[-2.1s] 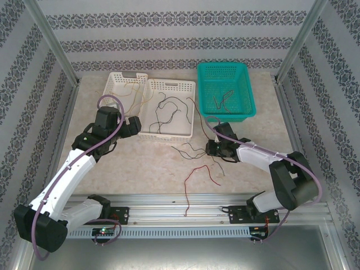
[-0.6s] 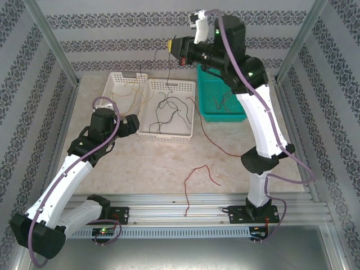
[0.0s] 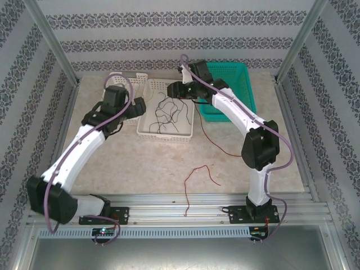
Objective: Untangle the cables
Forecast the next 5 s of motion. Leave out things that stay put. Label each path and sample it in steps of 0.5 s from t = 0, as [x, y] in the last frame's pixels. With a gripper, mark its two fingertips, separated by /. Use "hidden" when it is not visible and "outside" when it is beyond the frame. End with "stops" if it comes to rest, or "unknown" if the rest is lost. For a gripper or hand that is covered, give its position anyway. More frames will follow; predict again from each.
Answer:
bent red cable: [197, 183] [197, 183] [197, 183] [197, 183] [197, 183] [197, 183] [197, 183] [197, 183] [201, 182] [208, 180] [208, 165]
yellow cable: [133, 101] [133, 101] [132, 101] [130, 101] [127, 101] stops
robot's left gripper: [119, 109]/[140, 104] [132, 95]/[152, 95] [137, 95]/[153, 98] [143, 95]/[149, 97] [144, 96]/[144, 96] [127, 82]/[127, 82] [122, 97]/[123, 97] [125, 100]/[126, 99] [118, 100]/[131, 93] [106, 83]/[123, 72] [103, 96]/[120, 84]
robot's right gripper: [168, 92]/[175, 92] [191, 80]/[201, 80] [205, 103]/[216, 100] [204, 151]/[216, 151] [195, 159]/[206, 158] [193, 169]/[204, 167] [191, 175]/[202, 172] [188, 174]/[198, 171] [193, 172]/[198, 171] [195, 170]/[195, 170] [194, 156]/[194, 156]

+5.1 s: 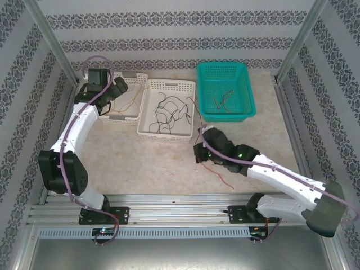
bent red cable: [208, 161] [222, 101] [219, 98] stops
curved red cable: [210, 134] [210, 134] [210, 134] [210, 134] [210, 134] [210, 134] [211, 134] [211, 137] [231, 116] [239, 105] [228, 100]
robot's left gripper: [103, 97]/[121, 85] [118, 92]/[137, 84] [124, 94]/[143, 88] [126, 99]/[146, 94] [121, 108]/[142, 103] [120, 112]/[141, 107] [118, 110]/[139, 105] [118, 109]/[139, 105] [118, 110]/[140, 105] [132, 114]/[152, 111] [138, 116]/[158, 114]
robot's right gripper: [196, 148]/[196, 148] [215, 81]/[215, 81] [216, 75]/[218, 76] [212, 82]/[221, 84] [201, 134]/[210, 133] [204, 139]/[213, 138] [207, 137]/[210, 137] [207, 134]/[207, 134] [219, 110]/[219, 110] [236, 95]/[236, 95] [228, 91]/[228, 91]

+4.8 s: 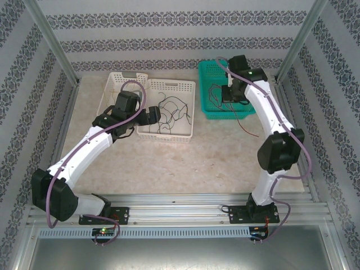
curved red cable: [232, 104] [223, 93] [218, 90] [216, 89] [214, 91] stops
robot's left gripper: [137, 115]/[156, 113] [139, 116]/[159, 114] [140, 117]/[160, 115] [142, 117]/[161, 115] [142, 117]/[162, 115] [142, 117]/[162, 115] [135, 114]/[155, 111] [120, 96]/[139, 91] [116, 107]/[134, 102] [108, 112]/[123, 105] [106, 117]/[119, 108]
robot's right gripper: [229, 99]/[229, 99] [224, 84]/[224, 84] [220, 78]/[220, 78] [216, 81]/[216, 81] [212, 79]/[212, 79] [215, 93]/[219, 93] [221, 68]/[230, 70] [204, 95]/[214, 95] [209, 111]/[220, 110] [204, 118]/[215, 116] [200, 121]/[209, 119]

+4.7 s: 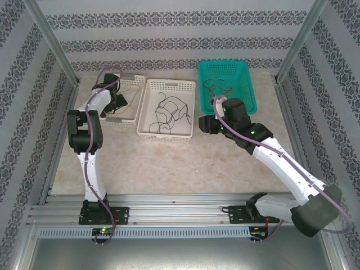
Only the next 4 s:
robot's left gripper: [104, 114]/[119, 105] [109, 115]/[120, 108] [109, 109]/[124, 98] [106, 101]/[121, 90] [100, 99]/[119, 88] [97, 131]/[117, 123] [97, 138]/[117, 133] [93, 138]/[113, 133] [103, 130]/[122, 128]
robot's right gripper: [201, 120]/[211, 118] [199, 122]/[208, 121] [195, 126]/[204, 123] [192, 127]/[202, 125] [201, 124]/[214, 122] [215, 131]/[235, 130] [243, 134]/[263, 139] [239, 129]/[258, 132] [237, 123]/[257, 126]

